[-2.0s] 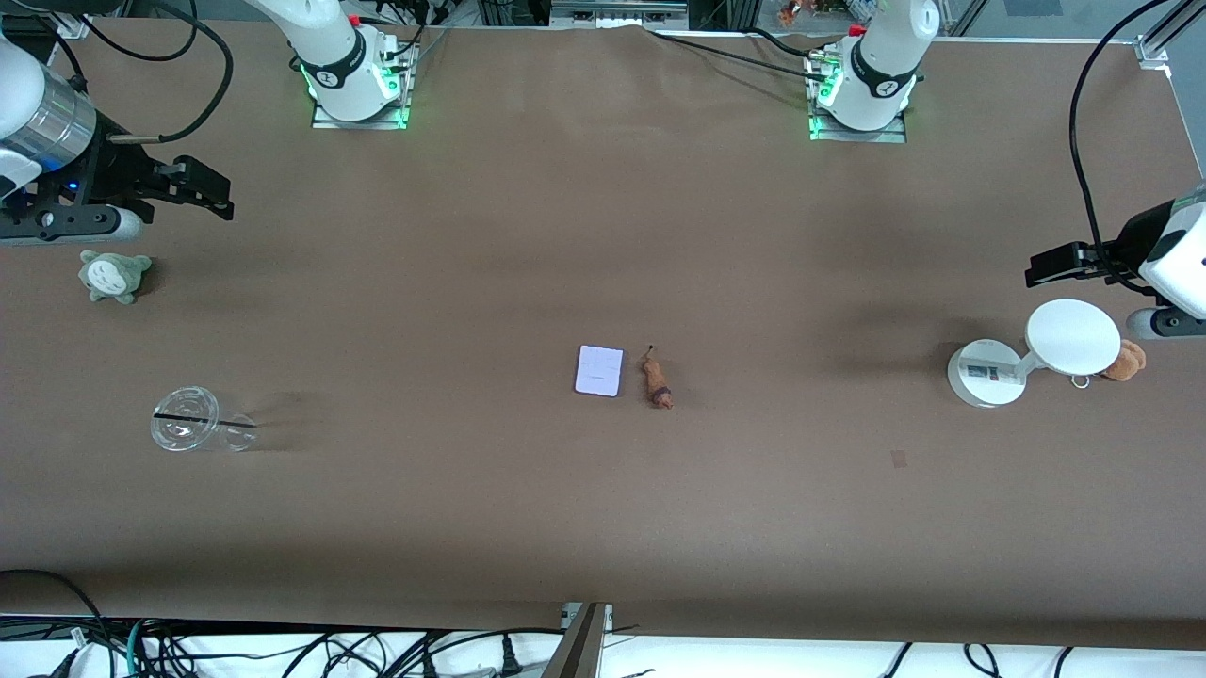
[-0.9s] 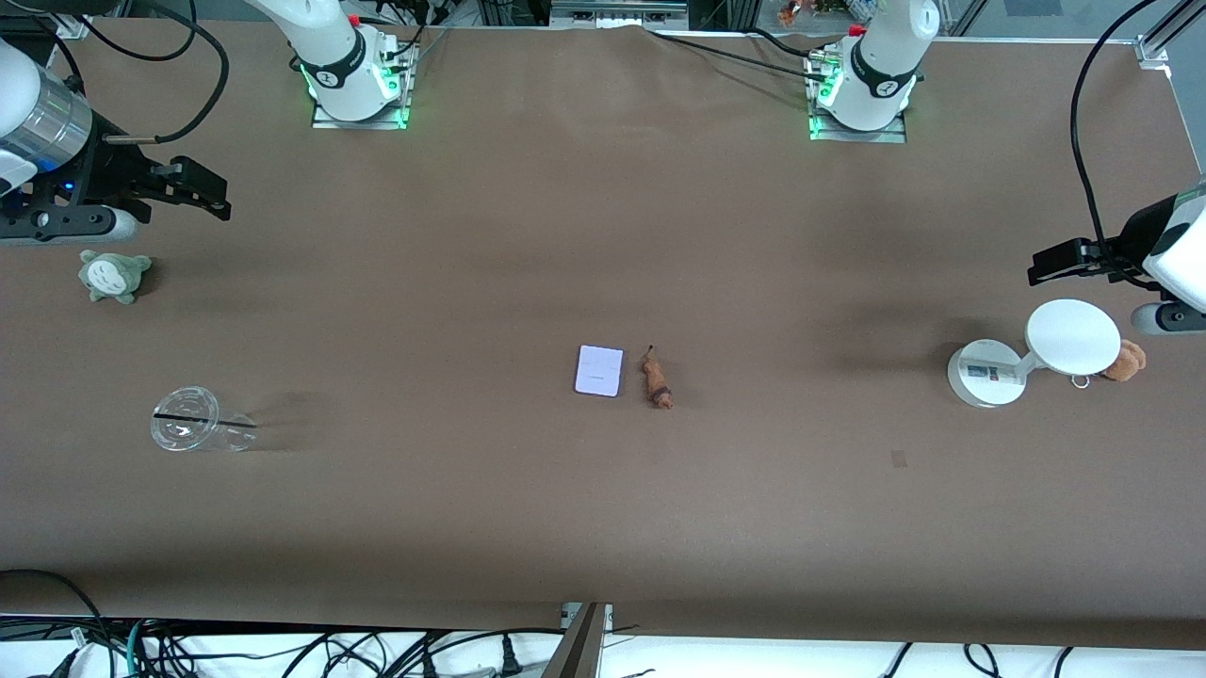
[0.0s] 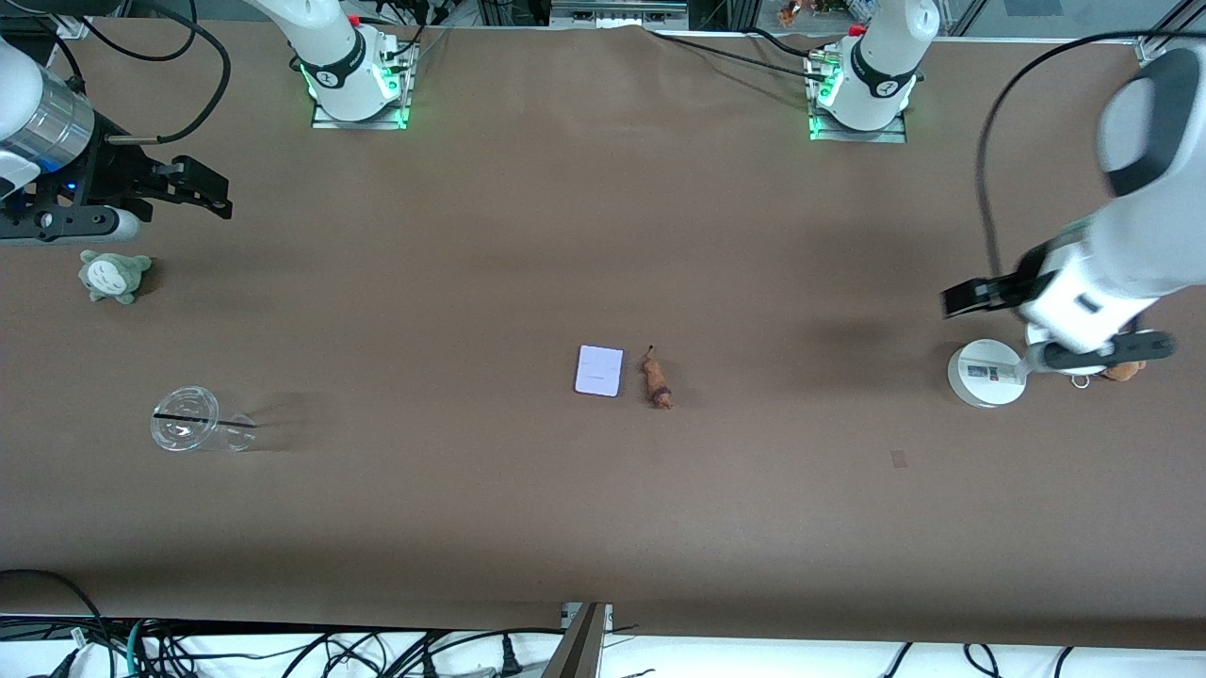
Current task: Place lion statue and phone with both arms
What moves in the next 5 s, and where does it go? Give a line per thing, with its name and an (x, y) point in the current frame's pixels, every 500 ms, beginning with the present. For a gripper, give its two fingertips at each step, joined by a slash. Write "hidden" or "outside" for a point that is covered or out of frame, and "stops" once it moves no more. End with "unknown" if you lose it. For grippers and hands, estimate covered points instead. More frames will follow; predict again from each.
brown lion statue: (656, 380) (656, 380) (656, 380) (656, 380) hidden hidden hidden hidden hidden hidden (925, 373)
robot's left gripper: (951, 308)/(1021, 301) (810, 352)/(872, 340) (685, 360)/(741, 348) (638, 353)/(690, 345) (630, 370)/(680, 362) (631, 386)/(680, 379) (639, 390)/(672, 384) (650, 392)/(669, 389) (706, 406)/(726, 402) (822, 401)/(844, 399) (906, 383)/(927, 380)
robot's right gripper: (154, 215)/(226, 212) (157, 216)/(228, 213) (158, 217)/(230, 214) (160, 217)/(232, 215) (161, 218)/(233, 215) (187, 232)/(256, 228) (252, 261)/(318, 261) (313, 297)/(373, 301) (405, 316)/(459, 331) (492, 313)/(541, 331) (541, 333)/(590, 346)

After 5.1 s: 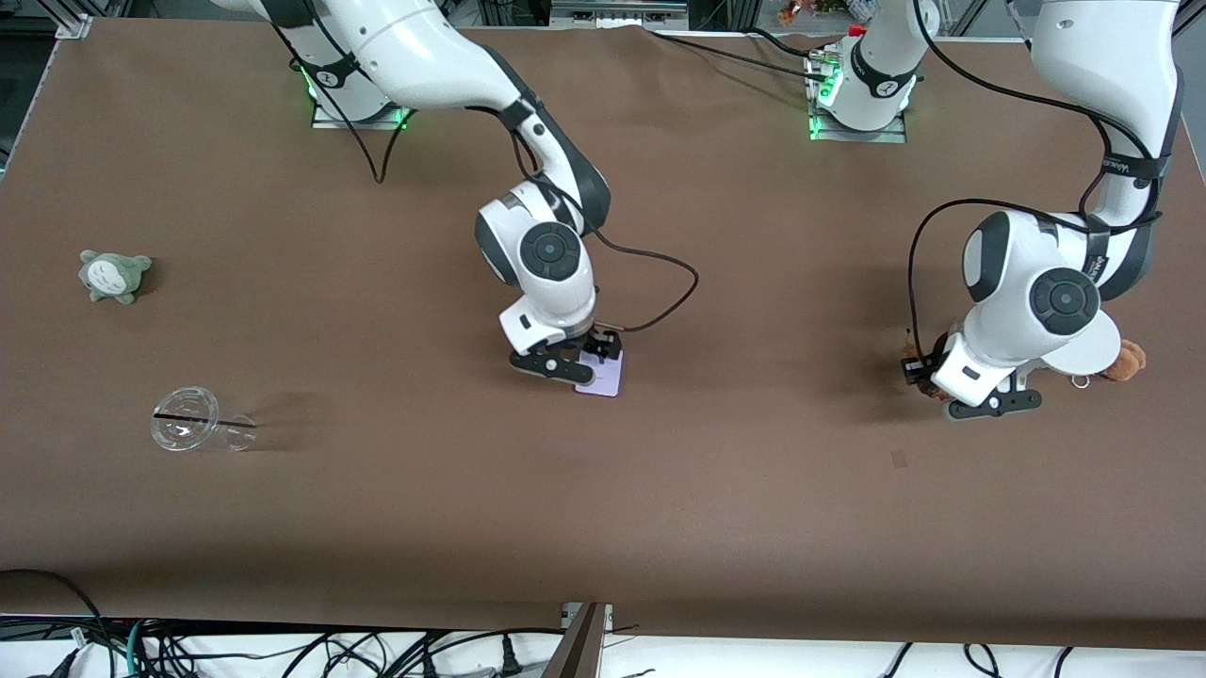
lavender folded phone: (599, 371) (599, 371) (585, 374) (571, 377) (514, 389) (409, 402) (367, 398) stops
robot's left gripper: (913, 378)/(933, 375) (919, 374)/(938, 371) (912, 373)/(931, 371) (910, 378)/(930, 376) (914, 382)/(967, 376) (985, 328)/(1052, 318) (1025, 270)/(1094, 256) stops
robot's right gripper: (551, 346)/(600, 358) (572, 362)/(620, 371) (578, 361)/(625, 368) (573, 363)/(614, 369) (484, 385)/(530, 384) (382, 393)/(427, 387) (344, 388)/(387, 386) (340, 387)/(381, 389) (336, 385)/(384, 388) (337, 363)/(386, 367) (324, 315)/(378, 319)

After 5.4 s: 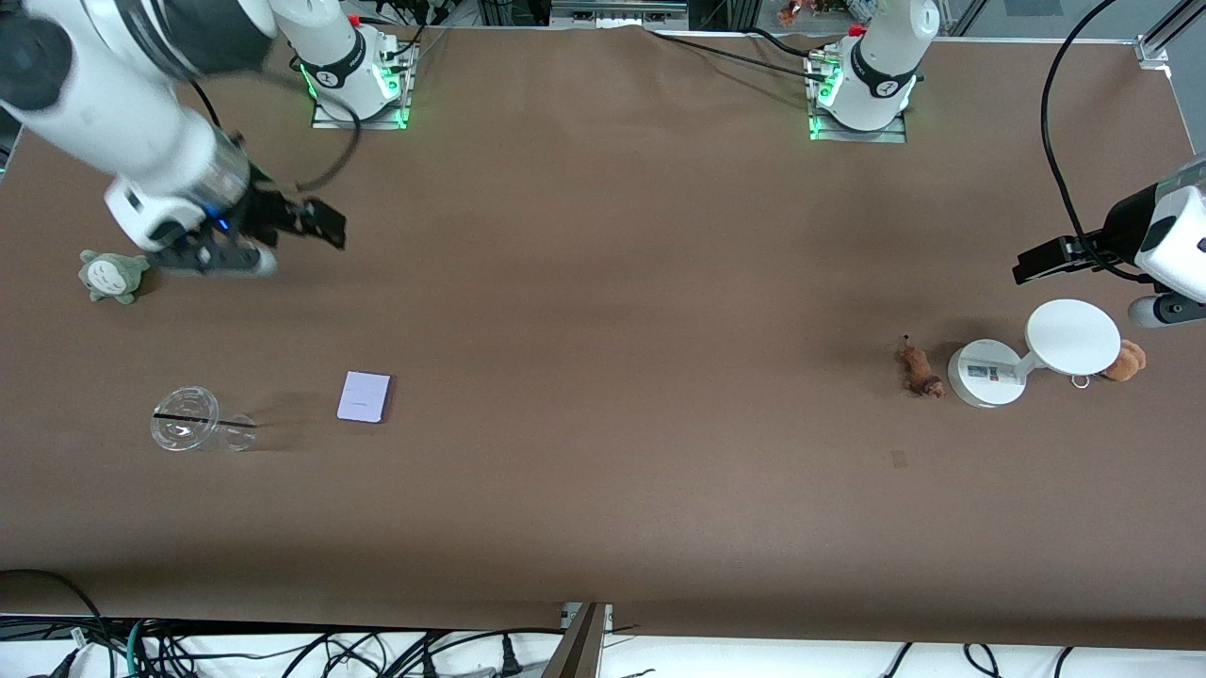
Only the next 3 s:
robot's right gripper: (277, 241)/(339, 243) (219, 160)/(287, 161) (170, 173)/(238, 177) (157, 211)/(226, 216) (142, 210)/(215, 215) stops

